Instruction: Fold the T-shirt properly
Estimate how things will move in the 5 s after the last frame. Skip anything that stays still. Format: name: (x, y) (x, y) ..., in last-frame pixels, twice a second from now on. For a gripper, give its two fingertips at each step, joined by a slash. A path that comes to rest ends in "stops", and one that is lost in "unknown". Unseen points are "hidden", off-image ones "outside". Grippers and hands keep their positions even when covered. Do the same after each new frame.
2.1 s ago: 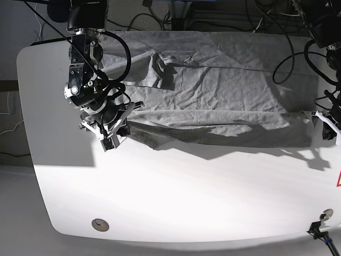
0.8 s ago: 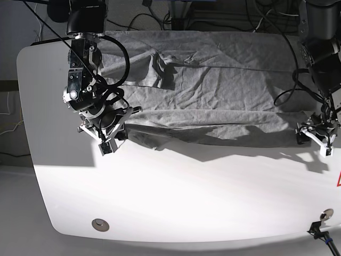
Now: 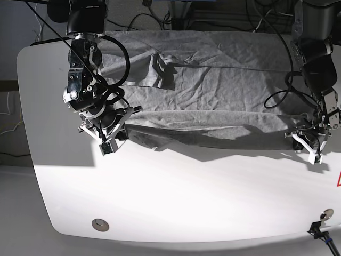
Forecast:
grey T-shirt with black lettering: (209, 89) (209, 86) (208, 81) (207, 79) (206, 78) (208, 78) (208, 77) (206, 76) (206, 76) (203, 82) (199, 90)
robot's left gripper: (298, 152)/(297, 152) (319, 149)/(319, 149) (327, 122)/(327, 122) (323, 104)/(322, 104) (330, 122)/(329, 121) (333, 125)/(333, 125) (329, 108)/(326, 107) outside/(334, 108) (338, 96)/(318, 88) (317, 83)/(298, 76) (308, 102)/(290, 94)
robot's right gripper: (126, 140)/(125, 140) (119, 140)/(119, 140) (113, 108)/(112, 108) (114, 96)/(114, 97) (114, 101)/(114, 101) (117, 98)/(117, 98) (120, 92)/(120, 92) (119, 93)/(119, 93) (125, 90)/(113, 95) (136, 93)/(122, 99) (138, 90)/(125, 94)

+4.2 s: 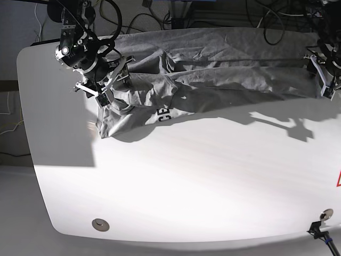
grey T-shirt with black lettering: (206, 76) (202, 85) (198, 93) (194, 102) (194, 102) (194, 102) (193, 102) (189, 102) (175, 103) (163, 103) (160, 103)
robot's left gripper: (331, 91)/(312, 82) (313, 86)/(295, 78) (308, 113)/(290, 105) (316, 133)/(298, 125) (336, 105)/(318, 104) (320, 98)/(303, 97) (301, 103)/(292, 102) (292, 115)/(291, 114) (228, 109)/(227, 109) (189, 109)/(188, 108) (176, 104)/(175, 104)
robot's right gripper: (130, 91)/(114, 98) (142, 87)/(128, 93) (135, 100)/(123, 104) (130, 108)/(117, 112) (130, 111)/(117, 115) (130, 109)/(117, 113) (130, 109)/(117, 113) (133, 109)/(120, 113) stops

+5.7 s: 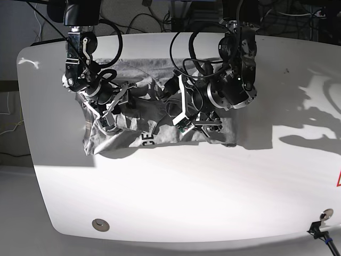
grey T-shirt with black lettering: (159, 103) (159, 103) (159, 103) (160, 103) (160, 103) (160, 103) (159, 103) (160, 103) (159, 103) (156, 102) (152, 101)
robot's left gripper: (185, 127)/(165, 104) (220, 125)/(199, 105) (200, 110)/(182, 89) (159, 91)/(146, 65) (223, 126)/(202, 107) (233, 113)/(213, 98) (233, 113)/(213, 98) (233, 113)/(213, 97) (233, 113)/(213, 97) (209, 110)/(190, 93) (192, 107)/(174, 87)
robot's right gripper: (133, 110)/(120, 113) (133, 110)/(120, 113) (135, 110)/(123, 113) (136, 110)/(123, 113) (136, 110)/(123, 113) (134, 113)/(121, 117) (95, 132)/(74, 133) (106, 113)/(89, 113) (115, 111)/(112, 111) (95, 120)/(93, 120) (129, 112)/(126, 113)

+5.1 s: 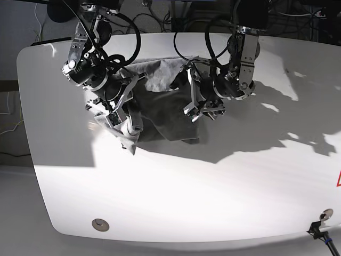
grey T-shirt with black lettering: (150, 101) (155, 104) (159, 103) (159, 99) (159, 99) (159, 99) (160, 99) (161, 99) (163, 99) stops
robot's left gripper: (190, 109)/(172, 90) (185, 113)/(167, 95) (194, 118)/(176, 98) (254, 144)/(232, 127) (249, 123)/(227, 107) (250, 119)/(228, 102) (250, 117)/(228, 100) (250, 116)/(229, 100) (250, 116)/(229, 100) (250, 116)/(229, 100) (238, 127)/(217, 107)
robot's right gripper: (137, 112)/(135, 113) (162, 108)/(159, 110) (183, 101)/(168, 111) (148, 130)/(132, 139) (127, 117)/(111, 125) (131, 111)/(115, 117) (137, 115)/(122, 121) (146, 122)/(144, 123) (190, 140)/(189, 140) (212, 134)/(197, 141) (146, 124)/(128, 131)

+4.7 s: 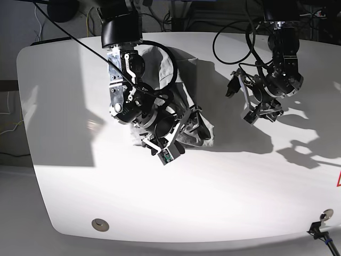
grey T-shirt with black lettering: (165, 100) (165, 100) (166, 100) (172, 97) (173, 96) (173, 97) (177, 111) (179, 115) stops
robot's left gripper: (250, 118)/(228, 101) (222, 135)/(202, 113) (213, 137)/(193, 114) (213, 134)/(194, 111) (196, 100)/(178, 76) (181, 85)/(167, 61) (217, 123)/(204, 99) (233, 132)/(217, 107) (235, 110)/(219, 86) (232, 119)/(214, 96) (225, 110)/(207, 88)
robot's right gripper: (204, 141)/(182, 152) (125, 116)/(108, 122) (140, 88)/(123, 94) (175, 86)/(158, 93) (155, 135)/(138, 141) (153, 125)/(141, 129) (141, 106)/(140, 107) (141, 102)/(140, 102) (142, 101)/(140, 102) (142, 102)/(141, 103) (150, 149)/(149, 150)

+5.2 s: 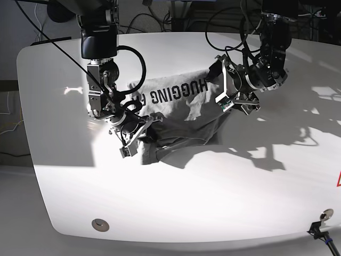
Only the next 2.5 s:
robot's left gripper: (225, 104)/(208, 83) (239, 127)/(219, 106) (258, 109)/(234, 92) (269, 54)/(242, 43) (264, 5)/outside outside
robot's right gripper: (153, 145)/(152, 145) (145, 155)/(144, 156) (129, 110)/(128, 111) (119, 51)/(117, 52) (120, 2)/(119, 2) outside

